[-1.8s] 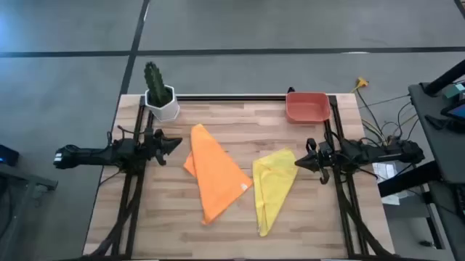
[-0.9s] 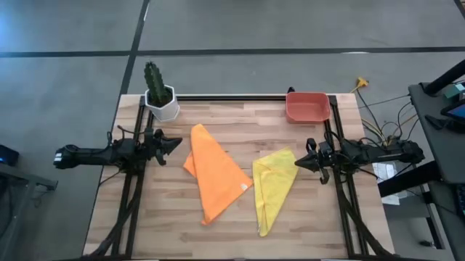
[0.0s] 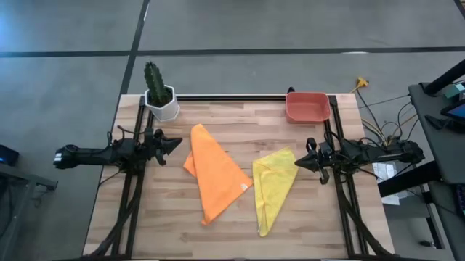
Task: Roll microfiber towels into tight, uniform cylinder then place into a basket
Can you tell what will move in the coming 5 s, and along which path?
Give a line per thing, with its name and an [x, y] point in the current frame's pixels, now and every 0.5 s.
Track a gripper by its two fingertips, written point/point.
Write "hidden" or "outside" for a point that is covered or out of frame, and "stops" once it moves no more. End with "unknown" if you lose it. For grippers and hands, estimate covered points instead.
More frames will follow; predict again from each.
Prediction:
robot's left gripper: [184, 141]/[184, 141] [184, 141]/[184, 141] [184, 140]/[184, 140] [163, 115]/[163, 115] [188, 96]/[188, 96] [207, 99]/[207, 99] [215, 112]/[215, 112] [192, 130]/[192, 130] [182, 143]/[182, 143] [185, 149]/[185, 149] [189, 166]/[189, 166]
robot's right gripper: [294, 164]/[294, 163] [296, 157]/[296, 157] [297, 137]/[297, 137] [276, 115]/[276, 115] [273, 96]/[273, 96] [287, 91]/[287, 91] [262, 117]/[262, 116] [248, 161]/[251, 153] [249, 182]/[248, 174] [249, 187]/[246, 180] [248, 184]/[247, 182]

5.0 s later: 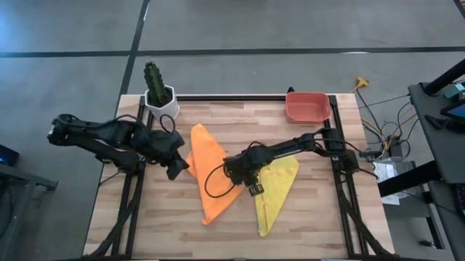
orange microfiber towel: [217, 174] [219, 169] [227, 157] [230, 146] [227, 136] [225, 124] [222, 111] [223, 114] [227, 126] [230, 138] [233, 141]
robot's left gripper: [189, 166]/[189, 166] [181, 169]/[181, 169] [205, 150]/[205, 152] [218, 134]/[224, 143] [216, 130]/[224, 139] [205, 101]/[217, 110] [211, 96]/[225, 107] [212, 92]/[227, 101] [199, 87]/[214, 96] [175, 79]/[191, 88] [186, 89]/[202, 99]
robot's right gripper: [248, 184]/[247, 182] [247, 174]/[247, 174] [243, 139]/[243, 139] [236, 121]/[236, 121] [231, 101]/[231, 101] [224, 89]/[224, 89] [218, 80]/[218, 80] [216, 79]/[216, 79] [220, 96]/[220, 96] [227, 109]/[227, 109] [230, 106]/[230, 106]

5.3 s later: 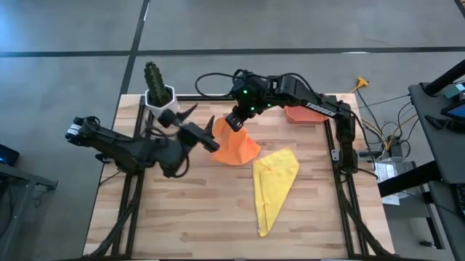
orange microfiber towel: [234, 142] [234, 142] [235, 142] [234, 143] [234, 143] [234, 143] [234, 143] [226, 142] [207, 137] [187, 131] [204, 132]
robot's left gripper: [197, 103]/[212, 113] [199, 105]/[210, 117] [204, 133]/[209, 142] [199, 138]/[204, 148] [203, 142]/[208, 151] [204, 141]/[209, 150] [206, 144]/[207, 147] [191, 136]/[191, 136] [170, 107]/[170, 107] [181, 103]/[181, 103] [183, 91]/[183, 91]
robot's right gripper: [231, 116]/[231, 116] [236, 115]/[236, 115] [237, 115]/[237, 115] [236, 118]/[236, 118] [236, 118]/[236, 118] [237, 118]/[237, 118] [237, 118]/[237, 118] [243, 123]/[243, 123] [250, 126]/[250, 125] [241, 122]/[242, 114] [215, 130]/[218, 118]

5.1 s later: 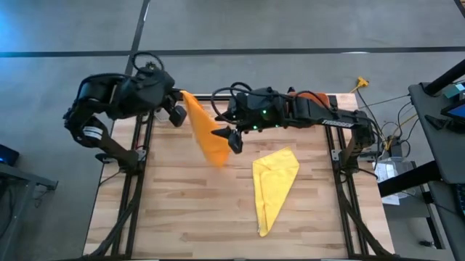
orange microfiber towel: [207, 133] [197, 124] [193, 126] [199, 123] [192, 125] [193, 124] [194, 124] [197, 124] [195, 124] [194, 120] [195, 114]
robot's left gripper: [184, 91]/[184, 91] [183, 88]/[183, 88] [181, 88]/[181, 88] [182, 88]/[182, 88] [182, 87]/[182, 87] [181, 87]/[181, 87] [181, 87]/[181, 87] [181, 87]/[181, 87] [181, 87]/[181, 87] [178, 83]/[178, 83] [180, 75]/[180, 75]
robot's right gripper: [212, 133]/[215, 121] [213, 142]/[217, 130] [214, 133]/[219, 121] [213, 130]/[218, 117] [214, 124]/[220, 114] [211, 121]/[218, 114] [211, 122]/[218, 114] [210, 118]/[216, 111] [202, 131]/[207, 119] [197, 150]/[198, 138] [199, 129]/[204, 119]

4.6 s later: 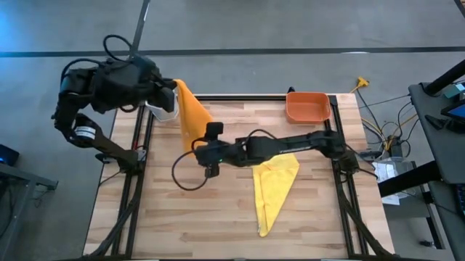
orange microfiber towel: [194, 120] [195, 112] [197, 110] [196, 106] [193, 112] [193, 120] [207, 134] [223, 128] [200, 120] [203, 153] [204, 172]
robot's left gripper: [178, 80]/[178, 80] [182, 77]/[182, 77] [180, 76]/[180, 76] [170, 70]/[170, 70] [161, 65]/[161, 65] [163, 67]/[163, 67] [181, 104]/[181, 104] [181, 94]/[181, 94] [165, 122]/[165, 122] [159, 173]/[159, 173] [168, 170]/[168, 170]
robot's right gripper: [197, 150]/[198, 139] [198, 124]/[203, 114] [202, 116]/[209, 107] [204, 110]/[212, 101] [217, 110]/[217, 109] [207, 126]/[207, 126] [232, 131]/[232, 131] [242, 99]/[242, 99] [231, 140]/[231, 140] [219, 188]/[219, 188] [222, 175]/[222, 175]

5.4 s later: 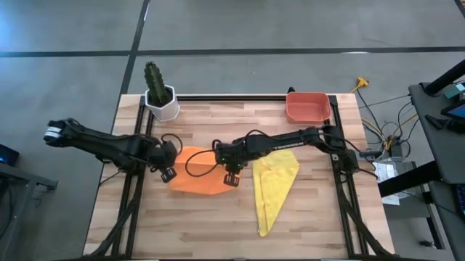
robot's right gripper: [229, 170]/[229, 170] [226, 170]/[226, 170] [225, 169]/[225, 167] [228, 167]/[229, 166] [230, 168]/[230, 167] [236, 155]/[236, 154] [224, 160]/[225, 155] [225, 160]/[227, 149] [226, 159]/[227, 150] [225, 156]/[226, 151] [227, 155]/[227, 155]

